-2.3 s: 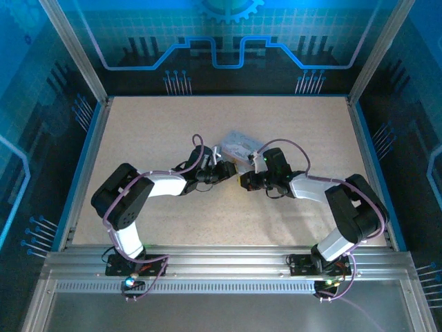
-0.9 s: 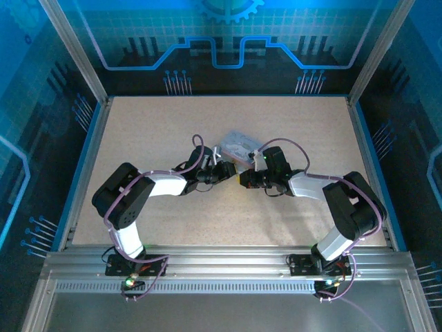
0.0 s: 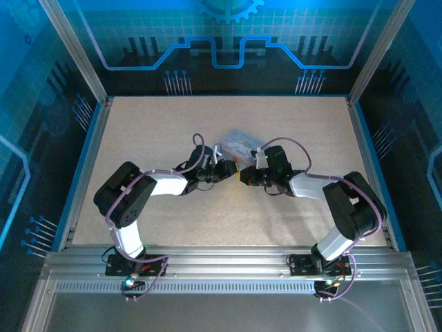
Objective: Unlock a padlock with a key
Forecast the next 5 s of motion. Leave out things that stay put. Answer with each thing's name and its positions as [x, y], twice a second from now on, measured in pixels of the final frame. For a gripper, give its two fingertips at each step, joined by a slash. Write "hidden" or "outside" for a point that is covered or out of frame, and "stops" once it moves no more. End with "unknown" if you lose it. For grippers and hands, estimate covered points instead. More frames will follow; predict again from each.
robot's left gripper: [234, 168]/[238, 166] [236, 166]/[240, 164] [237, 165]/[241, 163] [234, 170]/[242, 166] [222, 175]/[229, 169] [226, 171]/[231, 165] [230, 171]/[233, 164] [234, 168]/[237, 163] stops
robot's right gripper: [239, 173]/[239, 173] [241, 170]/[241, 170] [243, 169]/[243, 169] [243, 171]/[243, 171] [242, 172]/[242, 172] [241, 171]/[242, 171] [241, 171]/[241, 171] [241, 170]/[241, 170] [241, 170]/[241, 170] [241, 170]/[245, 172] [253, 162]/[264, 163]

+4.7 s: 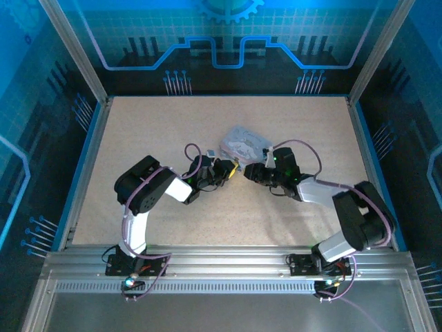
robot's right gripper: [245, 169]/[250, 171] [258, 159]/[274, 156] [250, 179]/[264, 160] [246, 187]/[251, 166] [239, 179]/[243, 167] [240, 176]/[242, 167] [240, 173]/[241, 167] [239, 169]/[240, 165] [239, 166]/[239, 166] stops

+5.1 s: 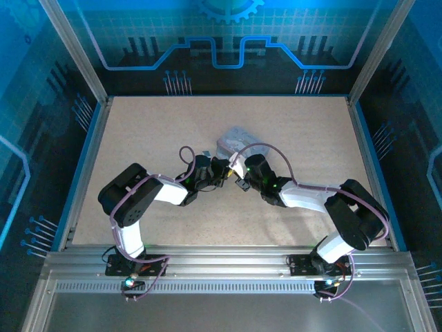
light blue tin box: [242, 149] [241, 151] [239, 153] [239, 154] [241, 154] [242, 154] [242, 154] [242, 154] [241, 155] [240, 156] [239, 158]
small blue padlock: [231, 167] [232, 169] [233, 171] [236, 172] [239, 172] [241, 174] [241, 175] [241, 175] [240, 176] [239, 178] [238, 180]
small silver key: hidden hidden [237, 178] [241, 178] [244, 178] [244, 181] [244, 181] [244, 181] [244, 183] [242, 185] [241, 186]
robot's left gripper: [233, 162]/[233, 162] [231, 168]/[232, 166] [225, 168]/[228, 160] [209, 164]/[214, 155] [201, 153]/[213, 143] [211, 148]/[226, 139] [217, 151]/[230, 143] [218, 152]/[230, 145] [218, 152]/[229, 145] [216, 154]/[227, 147] [214, 156]/[226, 150]
robot's right gripper: [238, 166]/[238, 166] [236, 172]/[237, 171] [237, 177]/[237, 177] [242, 174]/[242, 174] [246, 175]/[246, 175] [247, 178]/[247, 178] [247, 180]/[247, 180] [247, 180]/[247, 180] [247, 179]/[250, 179] [257, 167]/[266, 167] [256, 162]/[271, 163]

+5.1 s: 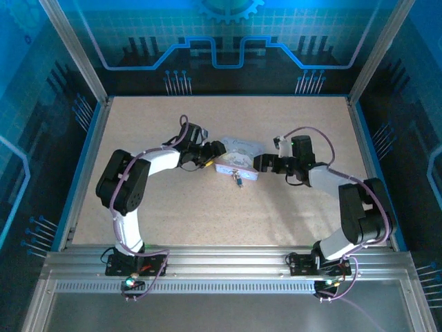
light blue tin box: [239, 158] [233, 160] [229, 162] stops
robot's left gripper: [214, 157]/[225, 151] [208, 163]/[220, 157] [206, 170]/[218, 163] stops
robot's right gripper: [254, 160]/[269, 161] [242, 151]/[256, 152] [233, 145]/[246, 145] [249, 142]/[262, 140] [245, 173]/[253, 171] [239, 176]/[245, 176] [238, 177]/[243, 176] [236, 175]/[240, 174] [236, 176]/[239, 175] [237, 176]/[237, 176] [239, 174]/[240, 174]

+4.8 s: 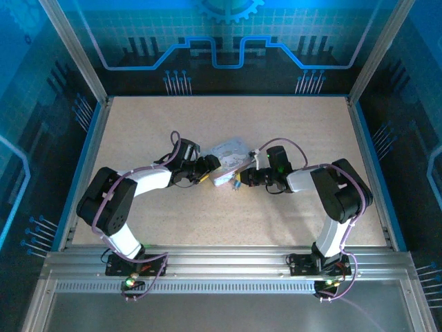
small blue padlock: [237, 183] [237, 181] [238, 177] [240, 173] [246, 171] [253, 184] [257, 205] [256, 214] [254, 212] stops
small silver key: [235, 190] [236, 187] [235, 184] [236, 179] [242, 177] [252, 191] [256, 213] [256, 222] [256, 220] stops
robot's left gripper: [208, 172]/[219, 164] [208, 172]/[219, 164] [208, 172]/[219, 164] [207, 172]/[219, 164] [196, 167]/[212, 158] [177, 160]/[197, 154] [167, 161]/[188, 155] [164, 165]/[185, 159] stops
robot's right gripper: [238, 175]/[239, 175] [240, 173]/[240, 173] [241, 170]/[241, 170] [243, 166]/[243, 166] [250, 162]/[250, 162] [257, 175]/[257, 175] [258, 201]/[259, 201] [255, 207]/[255, 207] [250, 204]/[251, 204] [250, 203]/[254, 202] [252, 192]/[261, 190]

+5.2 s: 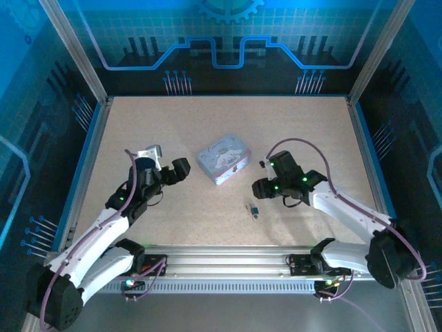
robot's left gripper: [162, 165]/[183, 159] [158, 159]/[180, 153] [156, 159]/[178, 152] [154, 160]/[176, 153] [153, 160]/[175, 152] [153, 160]/[175, 153] [153, 160]/[175, 152] [153, 159]/[176, 151] [149, 156]/[173, 149] [122, 155]/[149, 148] [120, 168]/[145, 161]
robot's right gripper: [256, 186]/[268, 183] [278, 168]/[296, 166] [295, 167]/[320, 167] [303, 162]/[328, 165] [299, 163]/[322, 165] [295, 156]/[318, 157] [293, 152]/[315, 151] [288, 155]/[310, 153] stops

